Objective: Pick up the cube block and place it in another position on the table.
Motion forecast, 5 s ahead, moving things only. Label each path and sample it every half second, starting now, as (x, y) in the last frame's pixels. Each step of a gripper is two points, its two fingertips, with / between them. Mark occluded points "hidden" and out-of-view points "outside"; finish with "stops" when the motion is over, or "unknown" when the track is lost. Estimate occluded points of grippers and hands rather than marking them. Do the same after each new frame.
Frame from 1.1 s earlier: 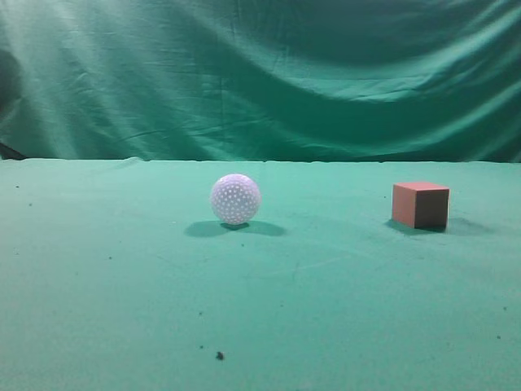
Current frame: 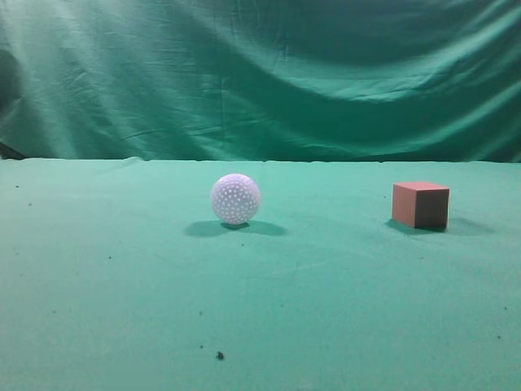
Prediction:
red cube block: (420, 204) (420, 204) (420, 204) (420, 204) (418, 201) (402, 182) (403, 180) stops
black robot gripper: outside outside outside outside (400, 151)/(464, 153) (390, 191)/(430, 190) (385, 186)/(433, 186) (380, 180)/(439, 180) outside outside outside

